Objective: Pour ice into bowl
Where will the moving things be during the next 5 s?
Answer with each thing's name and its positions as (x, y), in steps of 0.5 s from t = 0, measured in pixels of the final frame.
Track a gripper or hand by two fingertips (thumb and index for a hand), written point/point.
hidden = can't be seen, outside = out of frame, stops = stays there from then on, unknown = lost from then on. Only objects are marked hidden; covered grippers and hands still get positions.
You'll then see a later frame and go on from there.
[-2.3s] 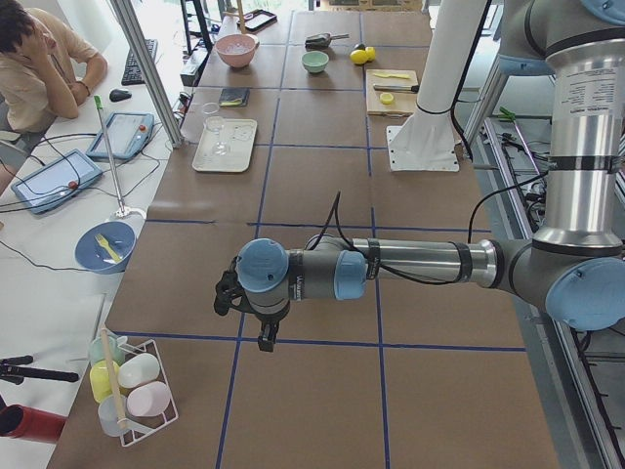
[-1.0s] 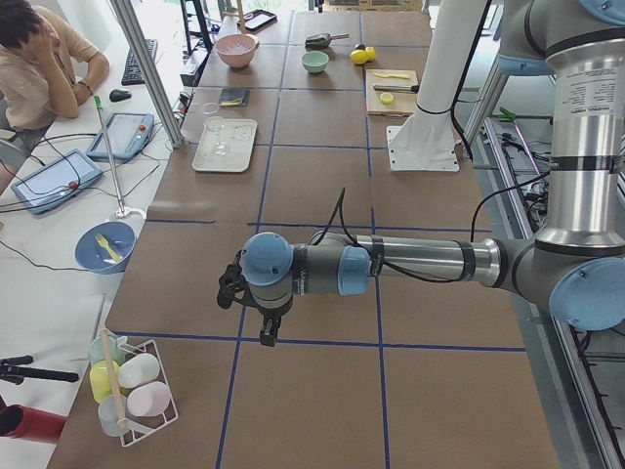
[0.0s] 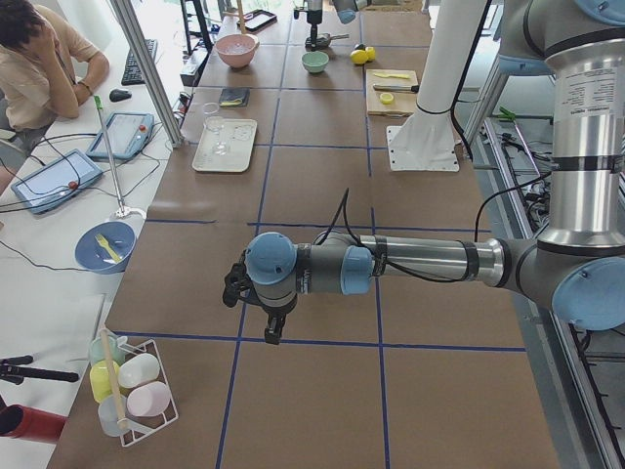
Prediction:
green bowl: (314, 62) (313, 62) (312, 62) (310, 63) (307, 79) (314, 116) (320, 153) (319, 160) stops
person's hand: (42, 33)/(43, 21) (38, 33)/(39, 20) (33, 33)/(36, 19) (30, 32)/(33, 18) (31, 31)/(35, 18) (32, 32)/(36, 18) (32, 32)/(37, 19) (31, 34)/(37, 22) (28, 35)/(34, 26) (25, 36)/(32, 31) (23, 37)/(31, 34)
robot's left gripper: (277, 334)/(287, 298) (278, 328)/(288, 292) (281, 322)/(292, 287) (283, 322)/(293, 287) (283, 323)/(293, 288) (284, 322)/(294, 287) (285, 325)/(296, 290) (286, 325)/(296, 290) (286, 325)/(296, 290) (290, 311)/(303, 280) (289, 285)/(305, 257)
robot's right gripper: (315, 55)/(315, 49) (316, 63)/(317, 57) (317, 64)/(317, 62) (310, 66)/(311, 65) (310, 93)/(310, 93) (317, 137)/(317, 137) (325, 154)/(325, 154) (325, 160)/(325, 159) (321, 160)/(325, 155) (307, 123)/(313, 120) (301, 96)/(309, 94)

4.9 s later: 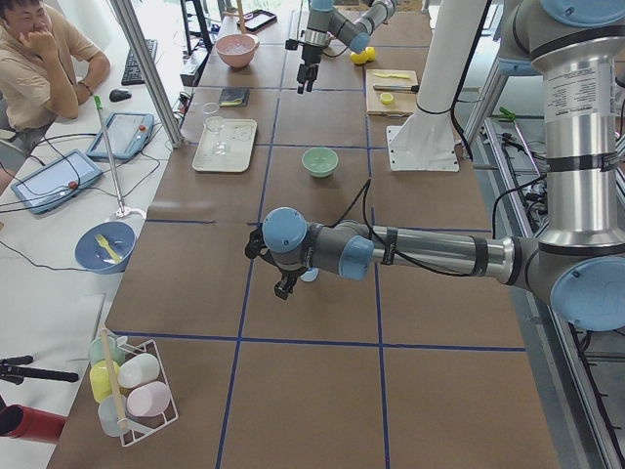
person's hand: (22, 37)/(30, 34) (23, 37)/(32, 34) (24, 37)/(33, 34) (21, 39)/(30, 35) (17, 42)/(26, 36) (17, 44)/(25, 37) (22, 43)/(29, 35) (28, 42)/(33, 34) (31, 42)/(36, 33) stops
robot's left gripper: (290, 292)/(306, 263) (292, 250)/(307, 224) (296, 230)/(308, 203) (302, 248)/(309, 223) (315, 264)/(319, 238) (321, 273)/(325, 249) (322, 279)/(325, 255) (317, 280)/(320, 257) (312, 276)/(315, 253) (306, 282)/(307, 259) (301, 283)/(302, 260)

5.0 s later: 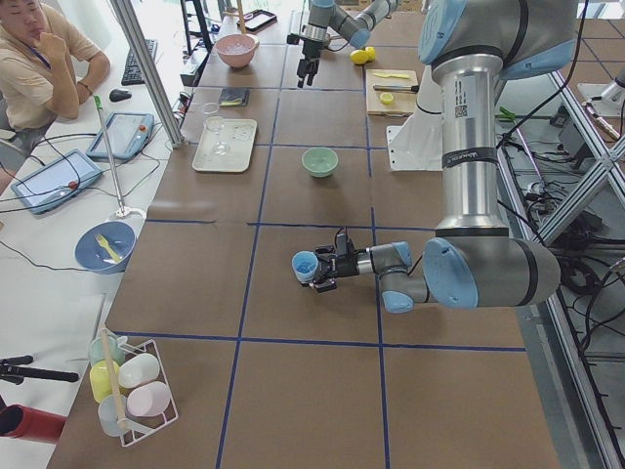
light blue cup: (306, 266) (302, 265) (299, 256) (298, 225) (297, 193) (299, 173) (303, 169) (308, 165) (314, 159) (319, 158) (319, 163)
robot's left gripper: (301, 283)/(302, 260) (297, 283)/(298, 261) (289, 268)/(290, 252) (280, 218)/(286, 207) (284, 179)/(293, 177) (287, 171)/(296, 175) (294, 160)/(303, 170) (297, 161)/(306, 175) (303, 152)/(313, 167) (310, 155)/(319, 170) (310, 154)/(320, 169)

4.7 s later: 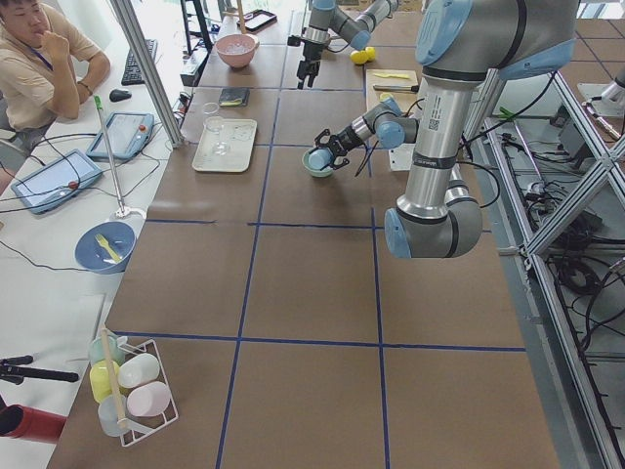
light blue cup: (320, 159) (318, 167) (316, 175) (311, 180) (306, 185) (304, 215) (302, 241) (298, 253) (295, 264) stops
robot's left gripper: (310, 156)/(320, 170) (310, 153)/(320, 167) (307, 174)/(319, 181) (304, 183)/(311, 181) (298, 195)/(303, 188) (297, 228)/(301, 217) (295, 259)/(297, 243) (290, 277)/(290, 259) stops

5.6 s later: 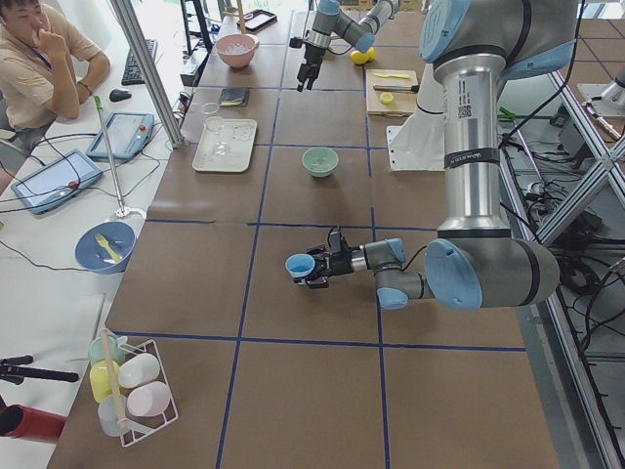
robot's left gripper: (294, 280)/(294, 263) (295, 280)/(296, 263) (299, 280)/(301, 259) (312, 286)/(318, 265) (331, 276)/(343, 257) (337, 279)/(354, 262) (334, 287)/(354, 270) (321, 289)/(342, 272) (318, 291)/(339, 273) stops
robot's right gripper: (301, 96)/(309, 94) (301, 96)/(309, 94) (301, 95)/(309, 94) (301, 95)/(309, 93) (302, 93)/(310, 92) (310, 101)/(318, 99) (326, 122)/(332, 118) (327, 141)/(333, 135) (324, 157)/(331, 149) (325, 161)/(329, 156) (323, 156)/(323, 156)

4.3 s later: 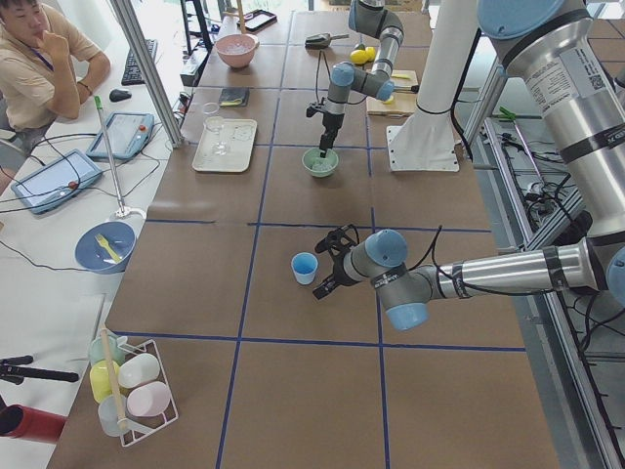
green bowl: (319, 161) (315, 154) (313, 138) (316, 102) (318, 65) stops
person's hand: (36, 40)/(44, 31) (37, 40)/(45, 31) (38, 40)/(45, 30) (38, 39)/(45, 30) (38, 38)/(46, 30) (43, 38)/(53, 28) (48, 37)/(60, 25) (52, 37)/(66, 22) (50, 35)/(60, 21) (44, 35)/(49, 25) (34, 38)/(43, 30)
robot's left gripper: (316, 292)/(337, 274) (316, 292)/(337, 274) (316, 294)/(337, 276) (316, 299)/(337, 281) (316, 302)/(337, 283) (316, 302)/(336, 282) (316, 301)/(336, 281) (316, 302)/(336, 282) (316, 302)/(336, 282) (315, 306)/(334, 284) (305, 308)/(322, 281)
robot's right gripper: (324, 161)/(330, 153) (326, 160)/(327, 158) (318, 141)/(319, 141) (320, 103)/(320, 102) (320, 67)/(320, 67) (321, 63)/(321, 63) (318, 65)/(318, 65) (320, 70)/(320, 70) (321, 71)/(321, 69) (313, 53)/(315, 50) (304, 36)/(307, 34)

